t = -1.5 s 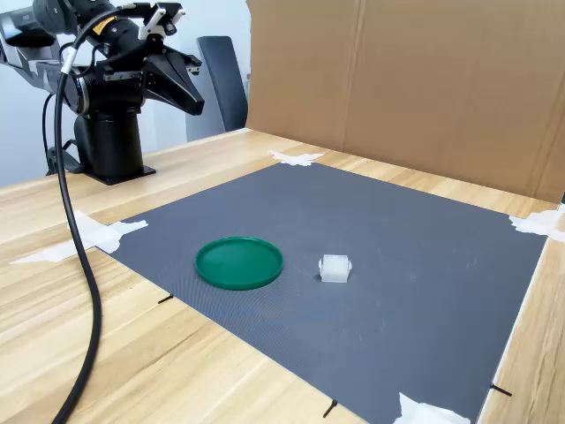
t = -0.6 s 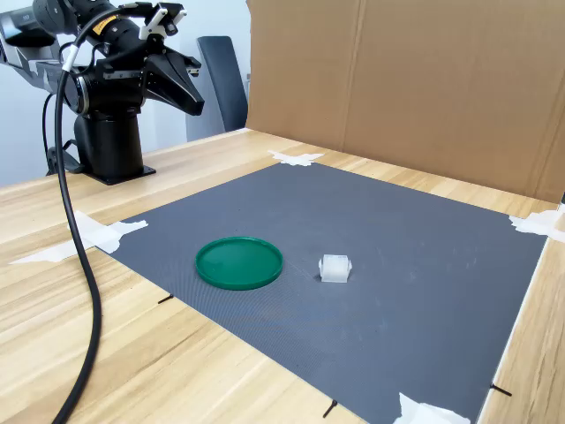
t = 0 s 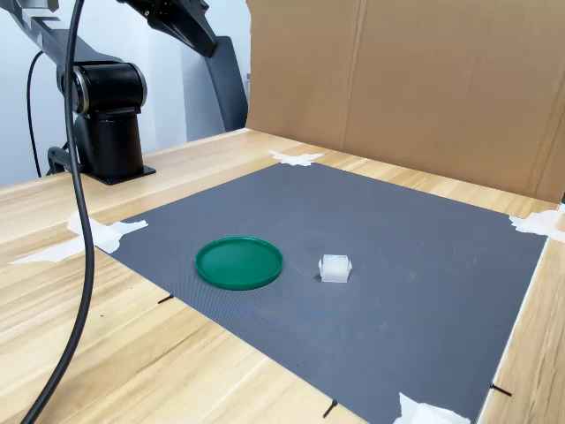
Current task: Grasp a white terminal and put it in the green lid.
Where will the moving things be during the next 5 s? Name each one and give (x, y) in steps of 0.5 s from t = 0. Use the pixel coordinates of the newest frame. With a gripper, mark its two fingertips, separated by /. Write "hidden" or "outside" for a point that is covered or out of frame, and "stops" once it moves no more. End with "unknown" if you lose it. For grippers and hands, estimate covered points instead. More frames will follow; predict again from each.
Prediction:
black robot gripper: (211, 54)/(215, 50) (248, 54)/(250, 51) (285, 54)/(286, 52) (322, 55)/(321, 52) (363, 99)/(361, 96) (354, 131)/(352, 127) (333, 131)/(332, 127) (329, 129)/(328, 125) (329, 133)/(326, 128) (347, 163)/(337, 149) (364, 192)/(349, 171)

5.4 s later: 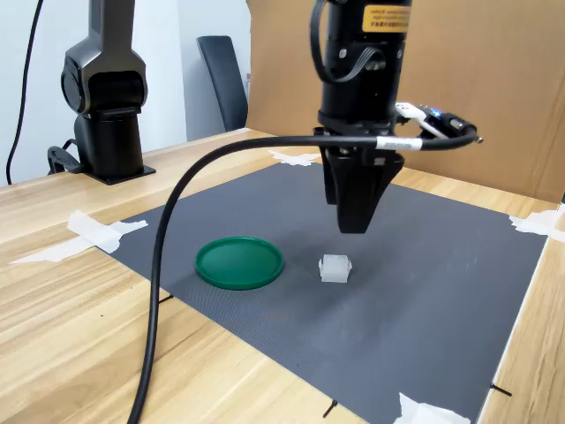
white terminal block: (335, 269) (335, 269) (335, 269) (333, 267) (331, 265) (330, 263) (334, 264) (338, 265) (339, 261) (338, 255) (338, 249)
black robot gripper: (353, 232)/(337, 204) (341, 268)/(325, 237) (343, 280)/(329, 248) (341, 275)/(331, 250) (339, 271)/(332, 253) (338, 267)/(333, 253) (344, 269)/(336, 248) (350, 271)/(338, 242) (349, 269)/(338, 242) (345, 266)/(337, 245) (340, 262)/(335, 249)

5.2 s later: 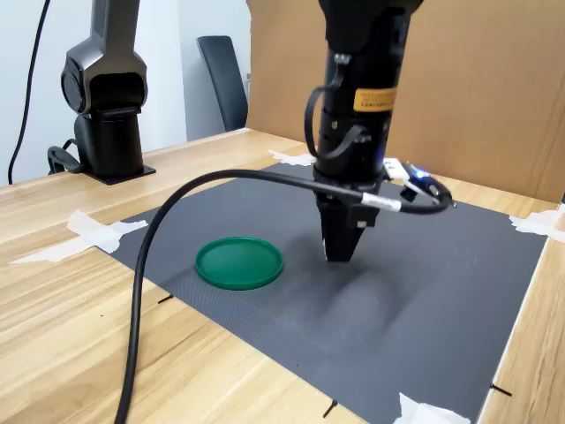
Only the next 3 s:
white terminal block: (337, 246) (315, 194) hidden (235, 249) stops
black robot gripper: (338, 261)/(335, 250) (302, 216)/(300, 206) (239, 246)/(240, 234) (242, 233)/(245, 214) (262, 125)/(267, 116) (233, 58)/(238, 53) (204, 97)/(209, 94)

